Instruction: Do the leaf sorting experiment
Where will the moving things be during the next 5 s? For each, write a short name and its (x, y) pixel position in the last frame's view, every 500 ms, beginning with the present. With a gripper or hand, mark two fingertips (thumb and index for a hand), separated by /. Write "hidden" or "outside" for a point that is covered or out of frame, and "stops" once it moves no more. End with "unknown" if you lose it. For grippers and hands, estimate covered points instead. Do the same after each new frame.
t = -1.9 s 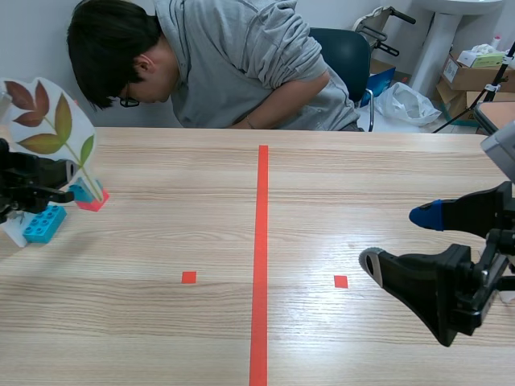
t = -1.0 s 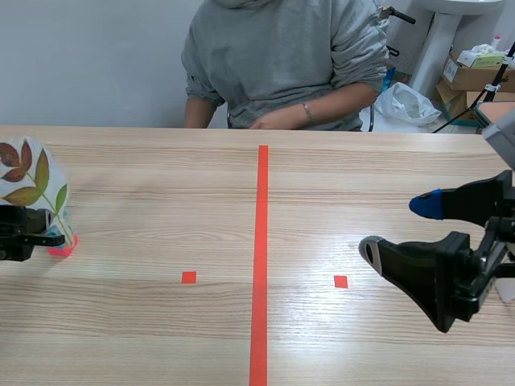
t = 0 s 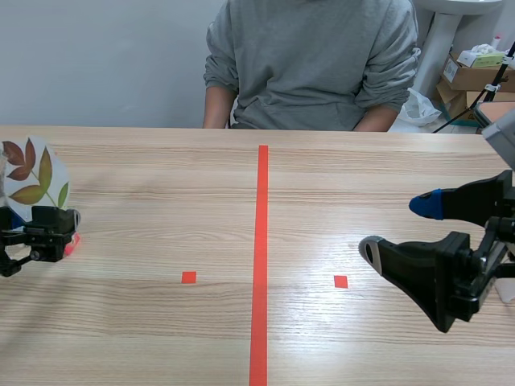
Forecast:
green fern card: hidden hidden hidden hidden (179, 129) (244, 116) (266, 187) stops
hand on the left: outside outside outside outside (196, 121)/(190, 133) (245, 138)/(241, 158) (267, 207)/(250, 221) (282, 145)/(284, 157) outside outside outside
robot's left gripper: (37, 212)/(77, 213) (12, 189)/(73, 194) outside/(41, 134) (46, 161)/(107, 192) (86, 218)/(140, 253) (89, 230)/(138, 263) stops

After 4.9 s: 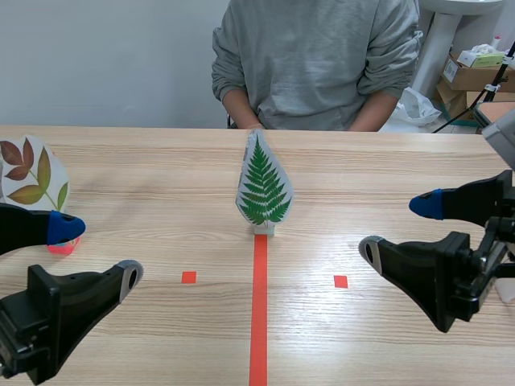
green fern card: (264, 185) (264, 185) (264, 185) (264, 185) (264, 185) (264, 185) (265, 185) (267, 187) (268, 189) (229, 189) (163, 188)
robot's left gripper: (89, 229)/(138, 263) (89, 227)/(138, 260) (125, 226)/(167, 256) (164, 197)/(199, 220) (212, 173)/(245, 193) (255, 180)/(289, 201) (272, 181)/(298, 196) (283, 186)/(286, 188) (285, 185)/(285, 185) (276, 184)/(276, 184) (200, 171)/(200, 171)

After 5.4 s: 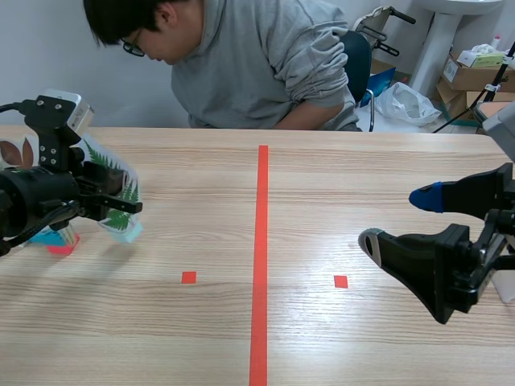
red and green leaf sprig card: (36, 192) (31, 195) (26, 197) (22, 200) (19, 200) (19, 200) stops
green fern card: (109, 187) (92, 192) (76, 197) (62, 202) (64, 210) (62, 211) (52, 213) (47, 216) stops
robot's left gripper: (129, 175)/(129, 175) (87, 177)/(87, 177) (69, 180)/(69, 180) (70, 180)/(70, 180) (73, 201)/(73, 201) (67, 199)/(80, 201) (41, 169)/(88, 179) (21, 108)/(79, 131) (92, 121)/(139, 154) (106, 188)/(153, 216) (108, 191)/(155, 217)

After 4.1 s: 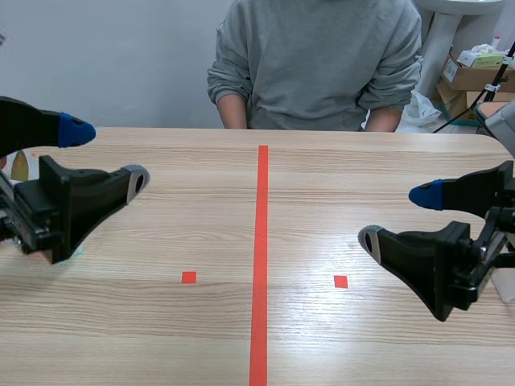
small white oak leaf tile: hidden hidden hidden (255, 73) (257, 129) (258, 185) (259, 229) stops
hand on the left: outside outside outside (248, 63)/(252, 73) (257, 84)/(264, 94) (266, 106)/(277, 116) (274, 123)/(286, 133) outside outside outside outside
robot's left gripper: (97, 135)/(144, 169) (108, 190)/(154, 217) (108, 191)/(155, 217) (108, 186)/(155, 212) (108, 186)/(155, 213) (108, 186)/(155, 213) (108, 186)/(155, 213) (108, 186)/(155, 213) (108, 186)/(155, 213) (108, 186)/(155, 213) (116, 172)/(159, 206)

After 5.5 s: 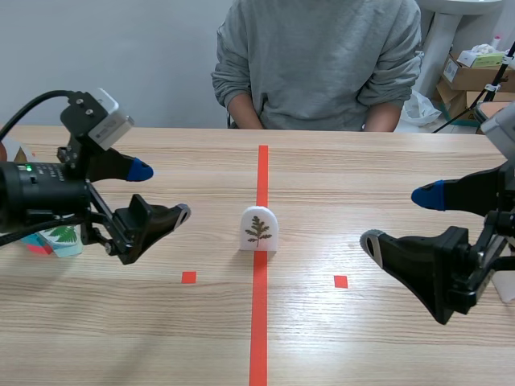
small white oak leaf tile: (259, 229) (259, 229) (259, 229) (259, 228) (257, 226) (251, 220) (226, 202) (171, 184) (114, 200) (108, 203) (104, 206)
robot's left gripper: (155, 177)/(187, 208) (214, 193)/(240, 226) (241, 195)/(266, 228) (250, 206)/(270, 232) (257, 216)/(261, 221) (259, 218)/(260, 219) (237, 183)/(238, 183) (171, 181)/(172, 182) (115, 192)/(116, 192) (105, 196)/(106, 196) (99, 196)/(110, 198)

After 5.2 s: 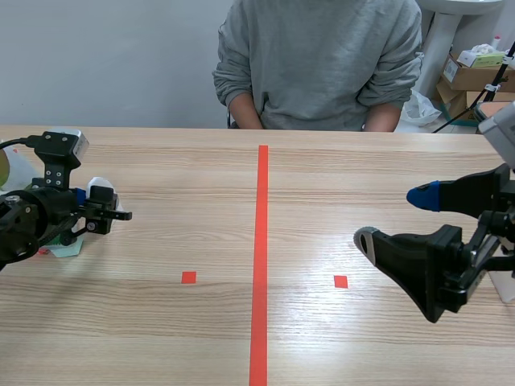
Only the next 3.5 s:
robot's left gripper: (93, 196)/(116, 198) (76, 166)/(128, 173) (75, 133)/(130, 152) (103, 156)/(162, 190) (114, 195)/(173, 232) (115, 191)/(174, 228) stops

